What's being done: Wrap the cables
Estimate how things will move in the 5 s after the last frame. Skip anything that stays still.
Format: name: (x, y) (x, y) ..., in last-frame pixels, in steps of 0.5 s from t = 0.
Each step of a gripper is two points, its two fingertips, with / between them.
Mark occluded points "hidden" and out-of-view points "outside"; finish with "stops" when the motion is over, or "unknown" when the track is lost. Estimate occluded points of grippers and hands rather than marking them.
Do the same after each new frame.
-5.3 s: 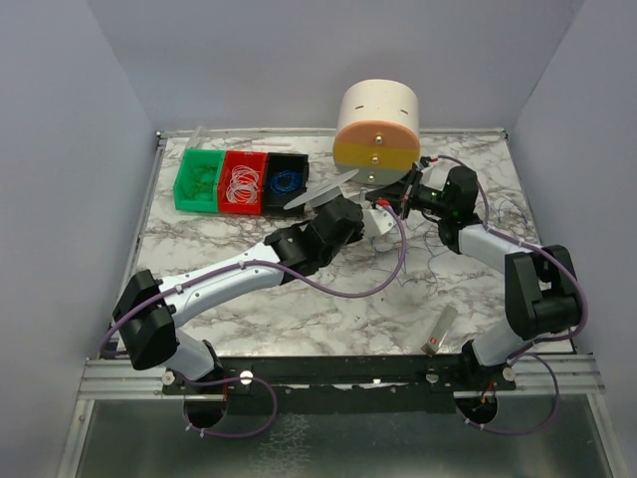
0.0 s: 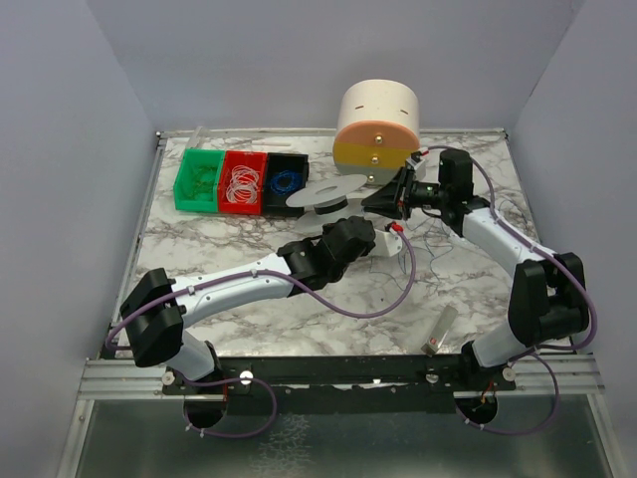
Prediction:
robot's right gripper: (363, 203)/(364, 208) (364, 204)/(365, 208) (368, 200)/(370, 203) (372, 192)/(372, 192) (363, 198)/(363, 198) (358, 205)/(358, 205) (358, 212)/(358, 212) (353, 216)/(353, 216) (357, 219)/(358, 218) (360, 209)/(368, 204) (378, 210)/(386, 201)

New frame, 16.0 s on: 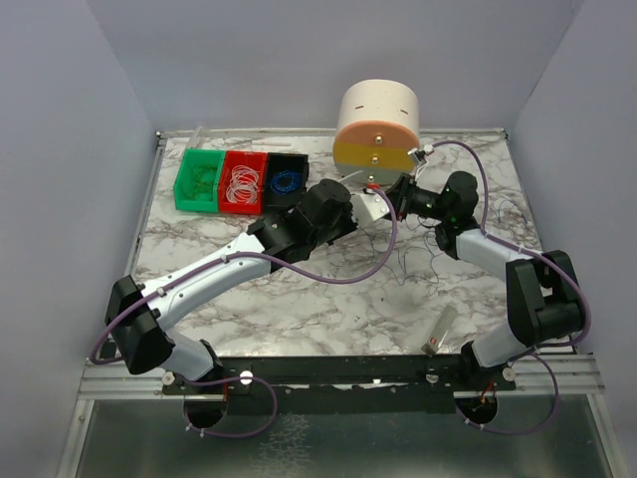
translucent white spool: (334, 197) (335, 198) (336, 200) (337, 201) (337, 202) (338, 204) (339, 205) (340, 206) stops
robot's left gripper: (342, 215)/(342, 215) (343, 214)/(343, 214) (344, 214)/(344, 214) (344, 214)/(344, 214) (344, 216)/(344, 216) (344, 221)/(344, 221) (344, 229)/(344, 229) (345, 239)/(345, 239) (344, 235)/(344, 235) (340, 219)/(340, 219) (339, 210)/(339, 210)
robot's right gripper: (361, 205)/(362, 204) (361, 205)/(361, 205) (363, 210)/(363, 210) (367, 210)/(367, 210) (367, 183)/(367, 183) (360, 203)/(360, 203) (360, 220)/(360, 220) (362, 233)/(362, 233) (364, 222)/(366, 217) (386, 220)/(394, 209) (375, 224)/(388, 206)

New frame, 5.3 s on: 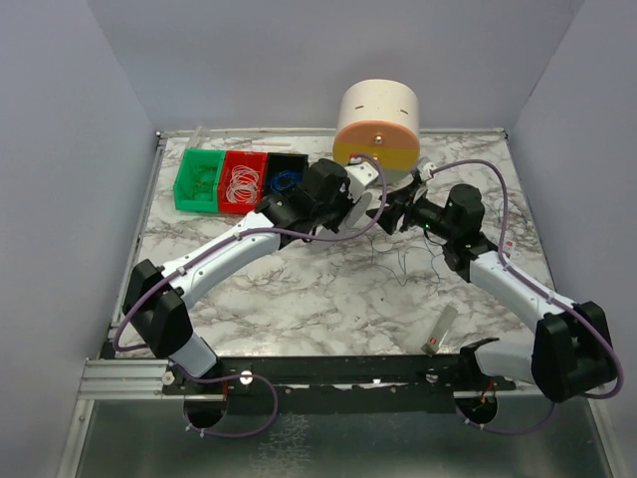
translucent white spool: (342, 211) (342, 212) (342, 214) (341, 215) (341, 216) (341, 218) (340, 219) (340, 220) stops
robot's right gripper: (367, 210)/(379, 197) (360, 197)/(366, 195) (362, 196)/(367, 196) stops

